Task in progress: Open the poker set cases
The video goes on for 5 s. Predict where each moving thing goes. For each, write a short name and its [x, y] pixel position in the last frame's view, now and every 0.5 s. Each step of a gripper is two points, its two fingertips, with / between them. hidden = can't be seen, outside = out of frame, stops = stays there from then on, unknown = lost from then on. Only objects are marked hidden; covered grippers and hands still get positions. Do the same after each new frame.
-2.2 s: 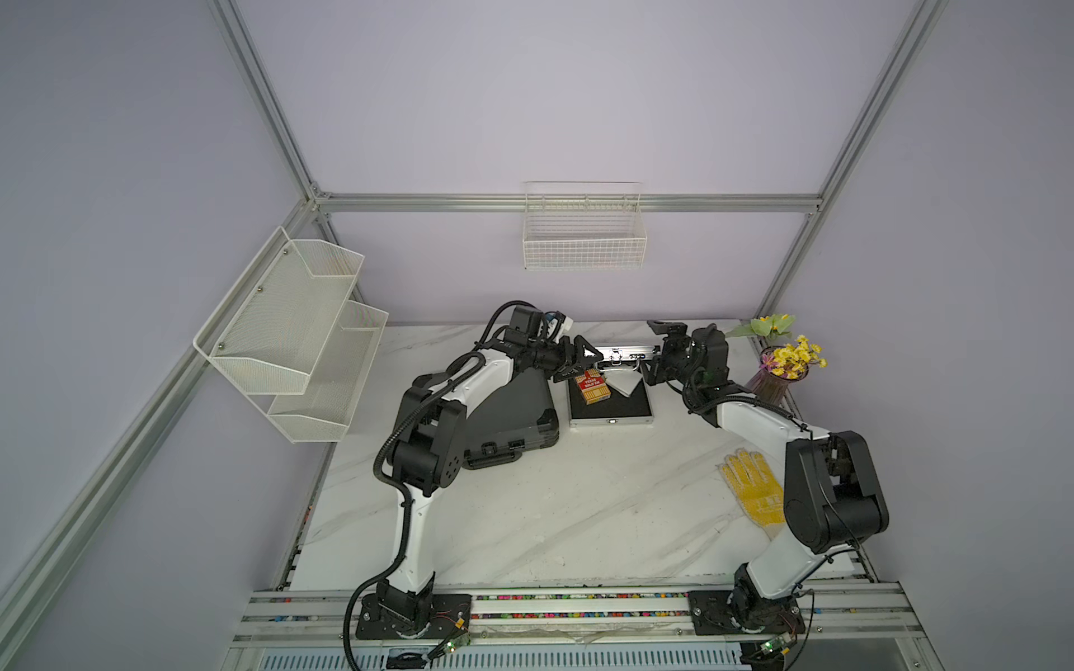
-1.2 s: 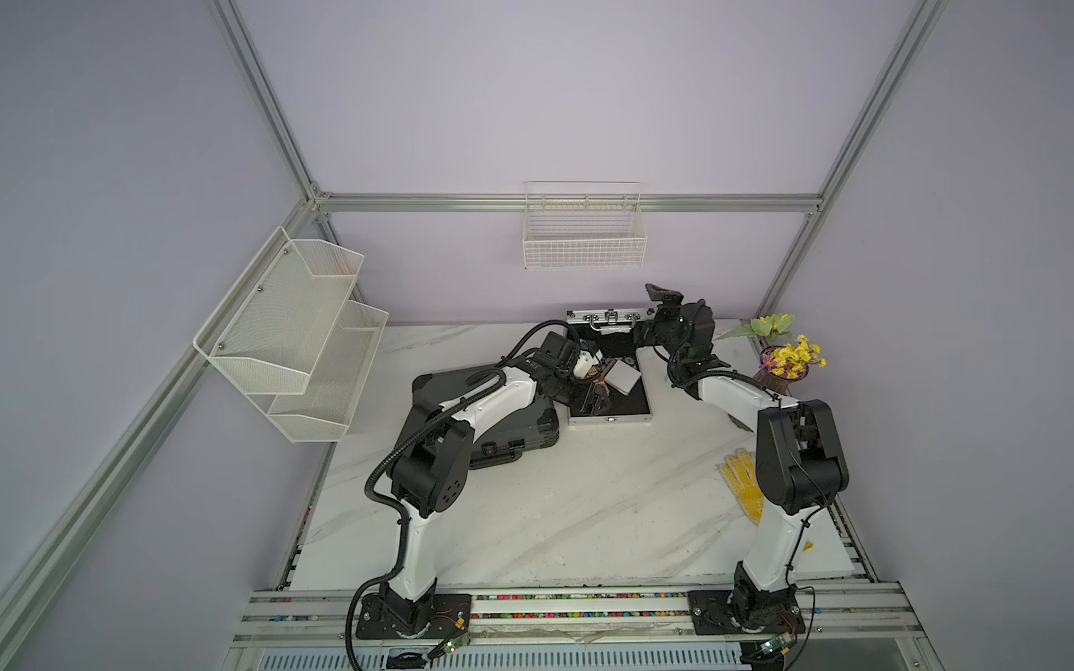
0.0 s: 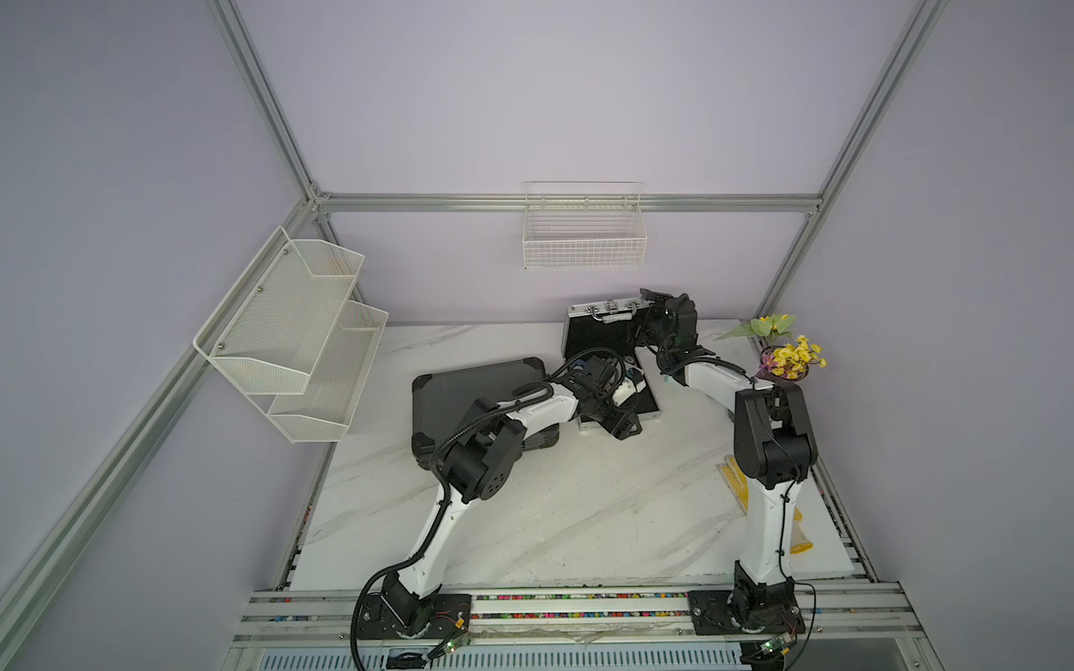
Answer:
small silver poker case: [611, 364] [634, 381] [645, 390] stops
robot's left gripper: [623, 415]/[642, 431] [652, 440]/[666, 460] [660, 452]/[673, 476] [666, 436]/[678, 464] [641, 388]/[658, 418] [474, 358]/[511, 363] [421, 420]/[452, 404] [414, 431]/[446, 413] stops
robot's right gripper: [643, 290]/[630, 323] [670, 303]/[655, 336] [695, 299]/[677, 334] [702, 310]/[685, 348] [721, 304]/[706, 347] [691, 318]/[691, 356] [518, 443]/[537, 437] [510, 469]/[533, 458] [503, 469]/[519, 458] [503, 473]/[511, 467] [502, 459]/[507, 460]

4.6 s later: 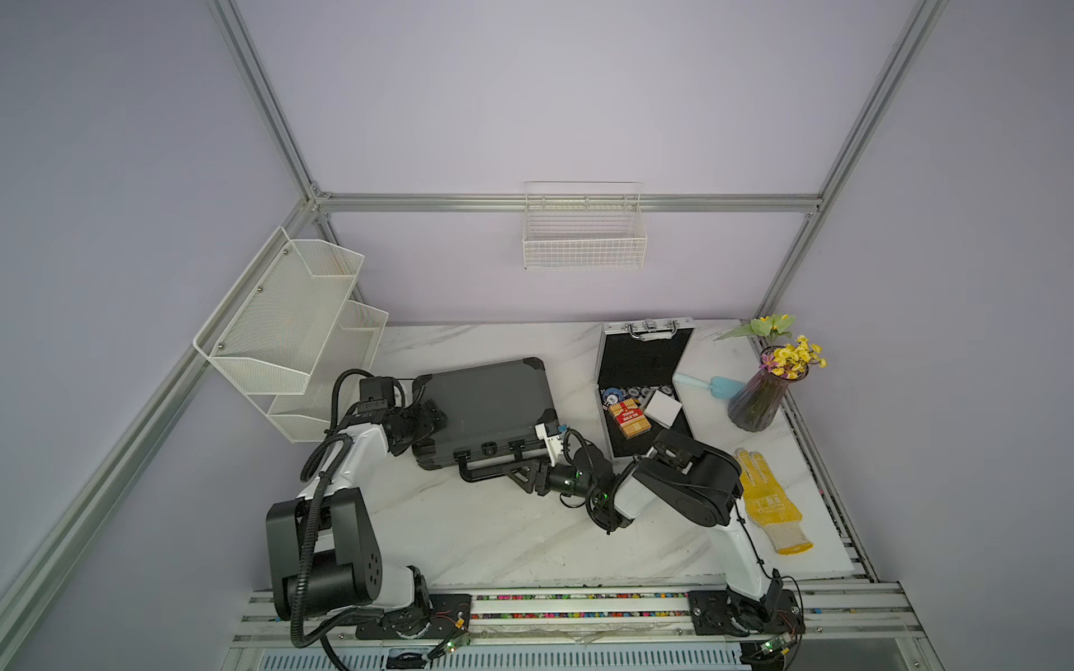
robot's left gripper: [418, 436]/[447, 418] [418, 435]/[447, 417] [424, 414]/[457, 404] [428, 404]/[465, 404] [486, 425]/[512, 466] [503, 443]/[518, 489] [497, 446]/[511, 488] [498, 443]/[512, 481] [501, 445]/[513, 478] [504, 455]/[511, 478] [507, 439]/[521, 477]
robot's right gripper: [503, 471]/[511, 467] [502, 459]/[507, 459] [508, 450]/[509, 453] [504, 444]/[505, 449] [513, 445]/[514, 449] [515, 456]/[516, 460] stops

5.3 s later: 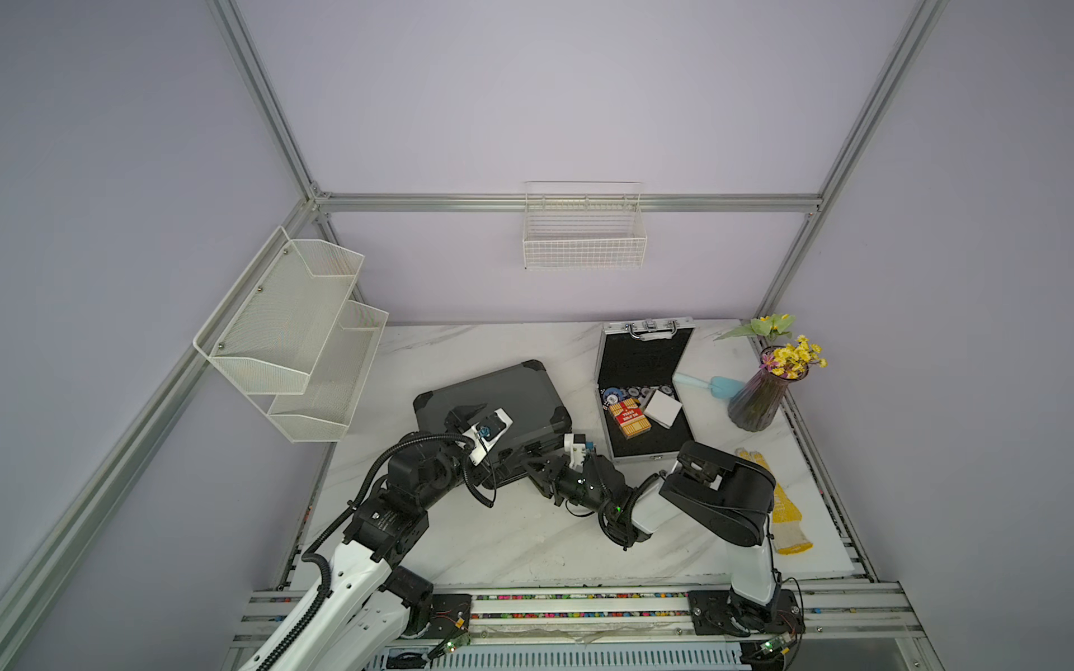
robot's left gripper: [488, 406]/[521, 445] [441, 425]/[484, 428] [421, 441]/[461, 429] [419, 461]/[450, 434] [427, 473]/[453, 444] [429, 471]/[453, 440] [429, 468]/[452, 436] [419, 451]/[443, 419] [384, 453]/[416, 421] [357, 459]/[400, 430] [357, 453]/[402, 430]
robot's right gripper: [521, 463]/[522, 468] [517, 458]/[519, 466] [511, 439]/[510, 453] [526, 400]/[536, 407] [536, 414]/[556, 420] [551, 401]/[572, 410] [552, 409]/[575, 423] [546, 410]/[562, 429] [544, 394]/[555, 416] [527, 348]/[536, 368] [514, 331]/[523, 350]

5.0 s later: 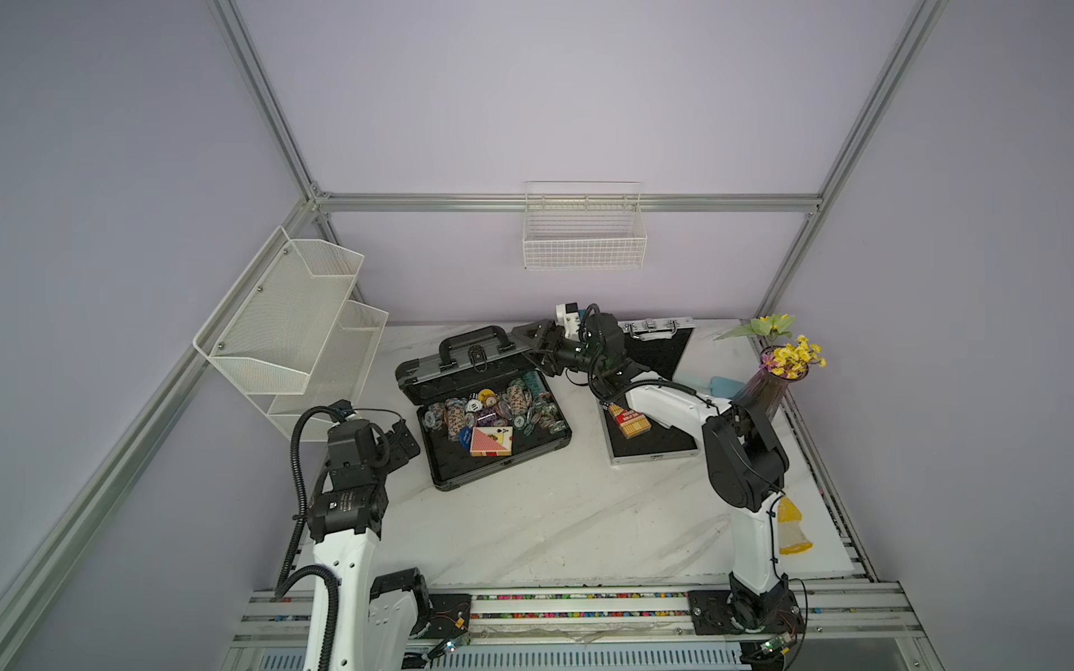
robot's left gripper: [357, 453]/[402, 430] [361, 449]/[406, 426] [369, 450]/[412, 427] [407, 455]/[438, 432] [398, 437]/[429, 416] [395, 393]/[438, 382] [381, 410]/[428, 401] [386, 415]/[431, 410] [391, 414]/[435, 413] [411, 412]/[451, 415] [409, 414]/[449, 412]
robot's right gripper: [514, 331]/[523, 350] [509, 311]/[518, 330] [511, 319]/[521, 338] [520, 340]/[534, 357] [550, 346]/[572, 355] [656, 340]/[683, 347] [703, 386]/[731, 395] [695, 405]/[723, 409] [691, 391]/[729, 398] stops

